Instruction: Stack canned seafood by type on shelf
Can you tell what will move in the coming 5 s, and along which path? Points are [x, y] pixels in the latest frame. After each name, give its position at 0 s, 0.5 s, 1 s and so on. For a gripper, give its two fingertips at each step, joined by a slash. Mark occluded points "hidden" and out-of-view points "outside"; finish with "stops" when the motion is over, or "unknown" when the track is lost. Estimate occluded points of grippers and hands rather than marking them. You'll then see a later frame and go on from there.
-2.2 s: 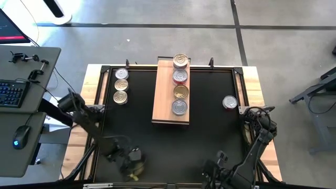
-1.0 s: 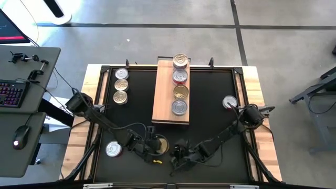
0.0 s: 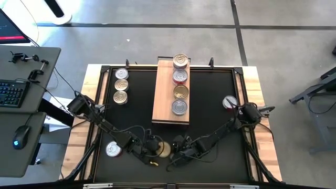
gold-lidded green can: [163, 149] [162, 149] [161, 150] [160, 150] [159, 150] [157, 152] [154, 153] [151, 154] [151, 155] [151, 155] [149, 150]
left gripper: [163, 142]/[160, 156] [159, 143]/[155, 158] [154, 145]/[151, 159] [151, 145]/[148, 159] [150, 144]/[146, 158] [149, 146]/[146, 159] [148, 146]/[144, 159] [140, 146]/[136, 157] [134, 148]/[132, 152] [137, 146]/[136, 148] [135, 141]/[135, 143]
right gripper: [170, 153]/[169, 150] [169, 153]/[168, 150] [168, 152]/[168, 150] [167, 152]/[166, 150] [164, 153]/[164, 151] [161, 153]/[161, 151] [159, 153]/[158, 150] [157, 154]/[155, 149] [157, 157]/[150, 149] [156, 159]/[148, 149] [151, 156]/[146, 145]

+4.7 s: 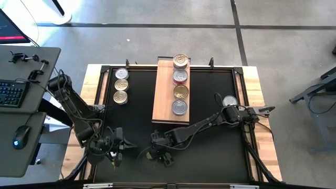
gold-lidded green can: [152, 154] [146, 148] [173, 96] [178, 92] [179, 90] [180, 89] hidden hidden hidden hidden hidden
left gripper: [138, 145]/[137, 147] [133, 139]/[133, 140] [130, 132]/[129, 134] [132, 134]/[131, 136] [133, 136]/[132, 137] stops
right gripper: [156, 159]/[148, 150] [147, 154]/[145, 142] [168, 101]/[179, 93] [172, 96]/[185, 89] stops

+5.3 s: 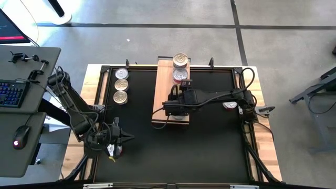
left gripper: [134, 136]/[134, 138] [135, 136]/[134, 138] [135, 136]/[134, 138] [135, 136]/[134, 138] [135, 136]/[134, 138] [135, 135]/[134, 137] [135, 135]/[134, 136] [135, 135]/[134, 136] [135, 135]/[134, 136] [134, 133]/[133, 135] [133, 130]/[132, 131]
right gripper: [172, 94]/[187, 88] [171, 94]/[188, 87] [173, 101]/[190, 94] [172, 103]/[188, 98] [172, 102]/[188, 96] [172, 100]/[188, 95] [171, 99]/[188, 93] [171, 97]/[188, 92] [171, 103]/[188, 97] [172, 103]/[189, 97] [175, 105]/[191, 99]

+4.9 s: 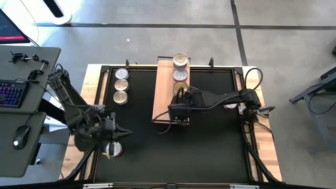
silver-lidded red can: [229, 102] [229, 102] [229, 102] [228, 104] [227, 105] [226, 106] [208, 124] [189, 142] [179, 152] stops
left gripper: [133, 132]/[132, 133] [131, 121]/[131, 123] [143, 132]/[142, 134] [147, 133]/[146, 134] [151, 133]/[150, 135] [155, 134]/[154, 135] [155, 146]/[154, 147] [154, 157]/[154, 159] [158, 161]/[157, 163] [170, 153]/[169, 156] [176, 149]/[175, 152]
right gripper: [174, 102]/[190, 96] [182, 118]/[197, 111] [200, 149]/[205, 134] [207, 136]/[213, 123] [214, 123]/[221, 111] [220, 111]/[229, 100] [205, 130]/[209, 117] [189, 148]/[188, 135] [181, 160]/[178, 144] [186, 160]/[185, 146] [188, 160]/[188, 148]

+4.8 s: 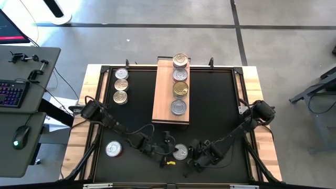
silver-lidded red can: [180, 152] [180, 152] [178, 153] [176, 156] [173, 156] [172, 157] [172, 157] [172, 157] [170, 157] [157, 122] [158, 86]
left gripper: [176, 149]/[175, 152] [176, 149]/[175, 152] [175, 150]/[174, 153] [173, 152]/[172, 155] [169, 153]/[168, 156] [161, 148]/[160, 151] [149, 156]/[148, 159] [150, 156]/[149, 159] [150, 157]/[149, 159] [133, 146]/[132, 148] [123, 145]/[123, 147]
right gripper: [188, 161]/[188, 146] [187, 159]/[186, 151] [185, 159]/[185, 154] [182, 159]/[182, 155] [179, 159]/[178, 153] [179, 157]/[175, 149] [180, 159]/[170, 149] [177, 161]/[167, 152] [175, 161]/[166, 152] [159, 128]/[158, 116] [159, 90]/[165, 78]

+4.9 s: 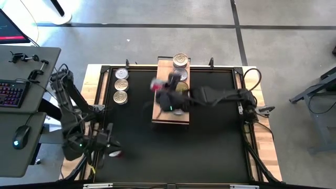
left gripper: [121, 146]/[121, 148] [132, 143]/[131, 145] [138, 141]/[138, 143] stops
right gripper: [157, 92]/[162, 80] [167, 81]/[176, 71] [173, 74]/[185, 66] [173, 75]/[186, 67] [174, 75]/[186, 67] [174, 75]/[186, 67] [174, 75]/[186, 67] [174, 75]/[187, 68] [173, 77]/[187, 69] stops

